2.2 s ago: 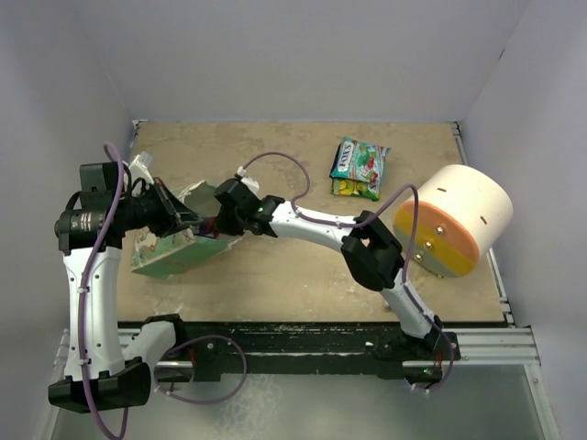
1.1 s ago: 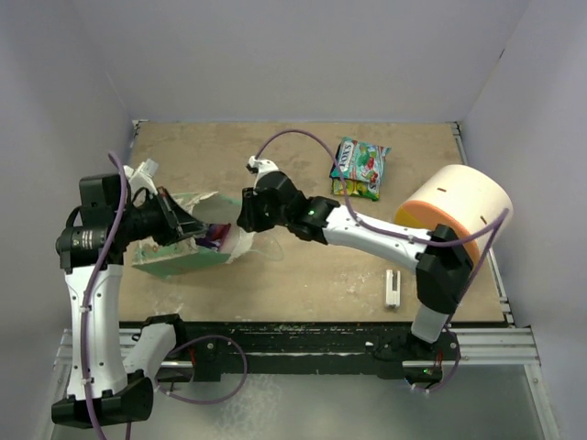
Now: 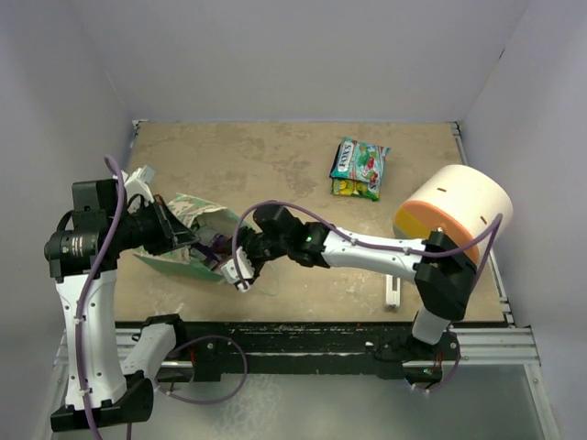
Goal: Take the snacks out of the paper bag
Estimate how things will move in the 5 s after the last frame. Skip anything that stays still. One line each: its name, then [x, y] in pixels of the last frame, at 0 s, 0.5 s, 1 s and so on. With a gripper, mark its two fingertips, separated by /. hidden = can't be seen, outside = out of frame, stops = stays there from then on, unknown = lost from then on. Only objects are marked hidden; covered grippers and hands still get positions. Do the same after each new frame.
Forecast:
purple candy packet: [212, 249] [212, 249] [212, 249] [208, 247] [211, 253] [211, 257] [239, 222] [296, 153] [328, 160] [334, 179] [341, 196]
robot's left gripper: [200, 236]/[200, 236] [201, 237]/[201, 237] [202, 238]/[202, 238] [200, 237]/[200, 237] [197, 237]/[197, 237] [197, 229]/[197, 229] [199, 224]/[199, 224] stops
robot's right gripper: [232, 264]/[222, 247] [237, 268]/[225, 254] [229, 262]/[218, 247] [214, 248]/[213, 248] [215, 241]/[215, 241] [221, 239]/[221, 239] [249, 199]/[249, 199] [320, 141]/[320, 141] [363, 134]/[363, 134] [341, 139]/[341, 139] [352, 189]/[363, 194]

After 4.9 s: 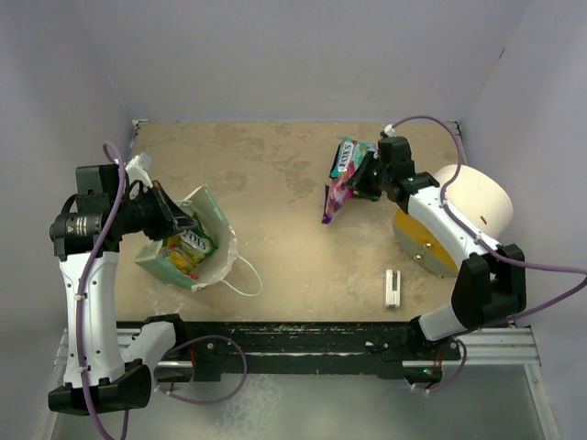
green paper bag: [188, 241] [192, 246] [196, 250] [194, 252] [194, 252] [197, 253] [198, 255] [197, 257] [196, 258] stops
purple candy packet: [339, 193] [349, 206] [358, 217] stops
small red snack packet: [188, 271] [190, 273] [193, 275] [196, 276] [201, 276] [210, 273] [211, 274] [213, 275] [212, 274] [211, 273] hidden
robot's left gripper: [197, 222]/[197, 222] [205, 228]/[205, 228] [206, 240]/[206, 240] [206, 238]/[206, 238] [205, 237]/[205, 237] [204, 233]/[204, 233] [206, 234]/[206, 234] [207, 234]/[207, 234] [207, 233]/[207, 233] [201, 236]/[201, 236] [190, 210]/[190, 210]
robot's right gripper: [347, 182]/[350, 184] [331, 184]/[350, 183] [220, 259]/[221, 241] [199, 256]/[204, 241] [191, 242]/[199, 229] [213, 262]/[218, 244] [196, 251]/[199, 232] [200, 250]/[204, 230] [193, 251]/[197, 233] [195, 237]/[195, 237] [212, 223]/[212, 223]

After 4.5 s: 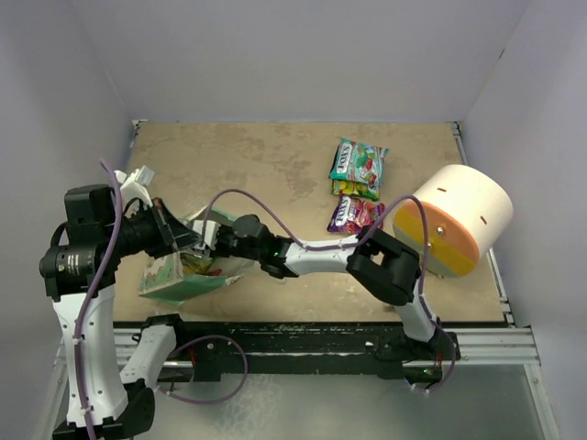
green paper bag: [194, 258] [193, 254] [198, 245] [194, 222] [198, 239] [222, 249] [244, 258] [242, 261] [237, 259] [235, 258] [233, 257]
green candy packet: [196, 256] [195, 252] [194, 247] [188, 223] [201, 232] hidden hidden hidden hidden hidden hidden
small red snack packet: [211, 273] hidden hidden hidden [206, 256] hidden hidden [271, 274] [267, 277] hidden hidden
robot's left gripper: [201, 235]/[201, 235] [190, 209]/[190, 209] [175, 192]/[175, 192] [151, 176]/[151, 176] [213, 186]/[213, 186] [285, 242]/[285, 242] [301, 260]/[301, 260] [273, 258]/[273, 258] [262, 250]/[262, 250] [255, 249]/[255, 249] [252, 248]/[252, 248]
robot's right gripper: [199, 236]/[199, 236] [212, 222]/[212, 222] [236, 215]/[237, 212] [274, 205]/[281, 198] [299, 223]/[308, 215] [290, 250]/[299, 236] [314, 248]/[329, 234] [290, 275]/[298, 254] [261, 272]/[262, 249] [261, 278]/[257, 258] [250, 266]/[249, 265]

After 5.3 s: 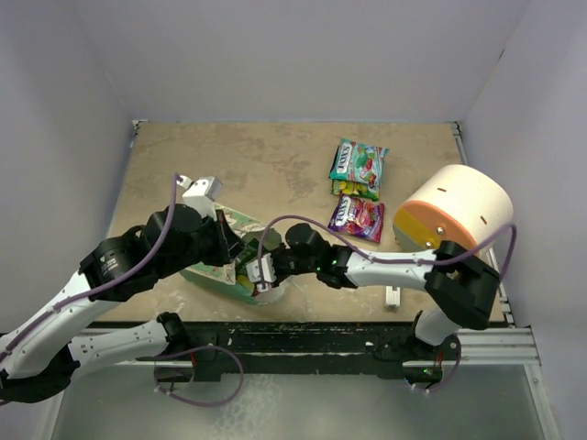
green candy packet: [248, 259] [272, 269] [313, 247] [347, 192] [353, 197] [349, 200] [350, 206] [352, 210] stops
robot's left gripper: [247, 244]/[247, 244] [244, 237]/[244, 237] [239, 235]/[239, 235] [238, 234]/[238, 234] [237, 233]/[237, 233] [235, 233]/[235, 233] [237, 233]/[237, 233] [237, 234]/[237, 234] [237, 236]/[237, 236] [230, 252]/[230, 252] [234, 253]/[234, 253]
robot's right gripper: [253, 264]/[253, 264] [284, 266]/[284, 266] [331, 236]/[331, 236] [363, 191]/[363, 191] [365, 194]/[365, 194] [366, 211]/[367, 210] [354, 231]/[358, 225] [345, 227]/[355, 208] [307, 272]/[304, 248] [274, 297]/[264, 281] [263, 285]/[253, 272]

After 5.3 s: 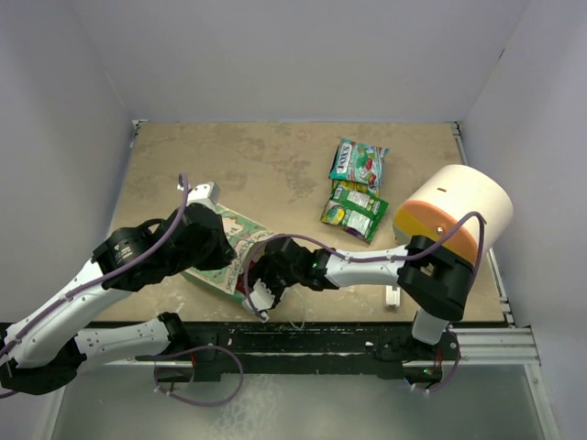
green paper bag: [235, 257] [236, 259] [238, 260] [240, 263] [240, 263] [240, 263] [240, 263] [240, 263] [240, 263] [242, 262] [225, 269]
small red snack packet: [250, 278] [261, 284] [272, 290] [302, 269] [352, 213] hidden hidden [351, 201] stops
robot's left gripper: [235, 253]/[235, 253] [237, 253]/[237, 253] [243, 247]/[243, 247] [247, 247]/[247, 247] [250, 247]/[250, 247] [251, 247]/[251, 247] [250, 247]/[250, 247] [251, 247]/[251, 247] [251, 247]/[251, 247] [240, 267]/[240, 267] [209, 271]/[209, 271]
robot's right gripper: [259, 286]/[248, 274] [254, 281]/[253, 280] [268, 285]/[268, 285] [305, 278]/[305, 278] [351, 212]/[351, 212] [357, 186]/[357, 186] [353, 194]/[353, 194] [340, 212]/[347, 203] [333, 199]/[345, 183] [291, 264]/[292, 241] [282, 280]/[282, 256]

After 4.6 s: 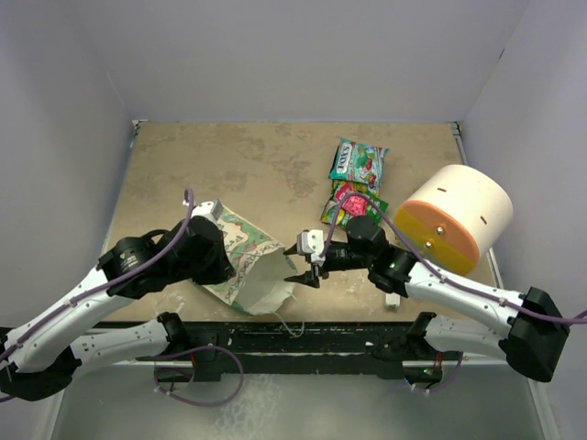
green paper bag: [243, 261] [224, 271] [238, 278] [240, 274] [239, 273] [234, 271] [233, 269] [231, 272] [230, 270] [231, 261] [231, 264]
small blue snack packet: hidden [213, 279] hidden hidden hidden [240, 283] [238, 283] hidden hidden hidden hidden
robot's left gripper: [234, 272]/[234, 272] [202, 269]/[202, 269] [259, 248]/[259, 248] [257, 251]/[257, 251] [258, 248]/[258, 248] [256, 246]/[256, 246] [243, 250]/[243, 250] [258, 255]/[258, 255] [258, 263]/[258, 263] [243, 270]/[243, 270] [248, 266]/[248, 266]
robot's right gripper: [284, 277]/[283, 254] [284, 281]/[283, 257] [295, 283]/[294, 258] [296, 287]/[294, 265] [267, 301]/[264, 281] [256, 305]/[254, 287] [240, 302]/[239, 286] [222, 298]/[223, 278] [214, 282]/[217, 266] [223, 266]/[223, 266] [242, 278]/[242, 278]

